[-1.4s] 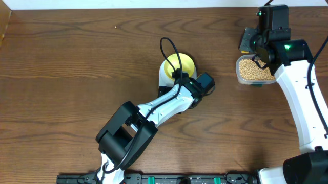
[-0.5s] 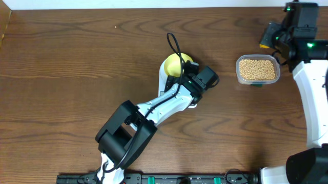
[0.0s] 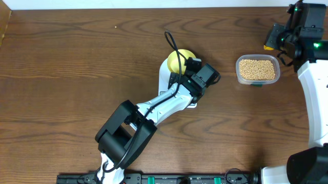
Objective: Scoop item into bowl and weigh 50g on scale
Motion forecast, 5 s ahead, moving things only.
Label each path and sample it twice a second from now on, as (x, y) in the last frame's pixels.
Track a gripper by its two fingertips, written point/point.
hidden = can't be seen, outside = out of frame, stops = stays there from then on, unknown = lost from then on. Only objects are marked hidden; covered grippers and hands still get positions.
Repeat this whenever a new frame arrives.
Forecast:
yellow measuring scoop: (271, 41) (270, 42) (269, 43) (269, 44) (269, 46) (269, 47) (269, 49) (269, 54) (267, 54) (263, 50) (260, 44)
robot's left gripper: (174, 78)/(195, 82) (173, 81)/(194, 85) (172, 82)/(193, 86) (167, 87)/(187, 92) (171, 86)/(192, 94) (152, 82)/(173, 89) (149, 79)/(170, 85) stops
robot's right gripper: (276, 35)/(276, 35) (276, 37)/(276, 37) (276, 37)/(276, 37) (273, 38)/(273, 38) (272, 40)/(272, 40) (273, 39)/(273, 39) (272, 43)/(272, 43) (272, 46)/(272, 46) (271, 48)/(271, 48) (264, 44)/(264, 44) (261, 40)/(261, 40)

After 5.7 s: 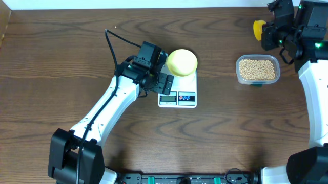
robot's left gripper: (149, 78)/(170, 84) (154, 81)/(175, 89) (154, 87)/(176, 93) (160, 90)/(181, 94) (160, 91)/(182, 92) (158, 94)/(180, 96) (161, 96)/(182, 98) stops

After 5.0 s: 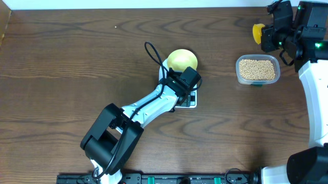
robot's left gripper: (160, 96)/(181, 98) (159, 95)/(180, 96) (158, 96)/(180, 97) (163, 92)/(185, 97) (163, 92)/(183, 97) (157, 89)/(178, 95) (160, 76)/(177, 91) (150, 80)/(168, 94) (156, 82)/(172, 97) stops

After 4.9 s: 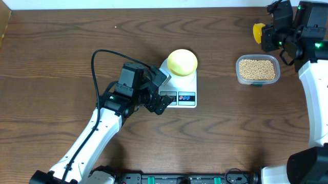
yellow measuring scoop: (261, 33) (262, 36) (262, 37) (262, 41) (265, 51) (270, 57) (270, 66) (268, 69) (264, 69) (262, 69) (259, 69)
robot's right gripper: (264, 30)/(264, 30) (265, 33)/(265, 33) (265, 32)/(265, 32) (264, 37)/(264, 37) (264, 47)/(264, 47) (272, 51)/(272, 51) (270, 59)/(270, 59) (267, 63)/(267, 63) (259, 63)/(259, 63) (258, 64)/(258, 64) (257, 64)/(257, 64)

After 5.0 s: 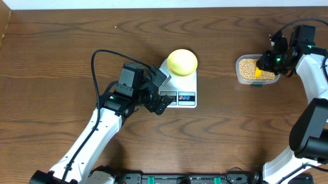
yellow measuring scoop: (259, 68) (259, 69) (259, 69) (258, 69) (258, 69) (259, 69) (261, 69) (262, 69) (262, 68) (263, 66) (266, 64)
robot's right gripper: (257, 64)/(257, 64) (259, 66)/(259, 66) (260, 67)/(260, 67) (263, 69)/(263, 69) (262, 69)/(262, 69) (266, 70)/(266, 70) (268, 70)/(268, 70) (271, 69)/(271, 69) (270, 68)/(270, 68) (277, 66)/(277, 66) (280, 65)/(280, 65)

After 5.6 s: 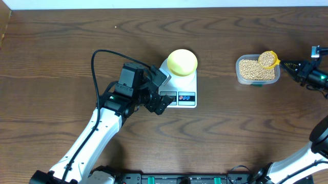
yellow measuring scoop: (270, 60) (271, 56) (272, 53) (272, 52) (267, 48) (255, 41) (244, 39) (227, 40) (211, 43) (202, 46) (194, 48)
robot's right gripper: (281, 62)/(281, 62) (283, 58)/(283, 58) (284, 56)/(284, 56) (284, 56)/(284, 56) (281, 51)/(281, 51) (267, 41)/(267, 41) (256, 39)/(256, 39) (238, 40)/(238, 40) (216, 43)/(216, 43) (209, 45)/(209, 45) (204, 46)/(204, 46)

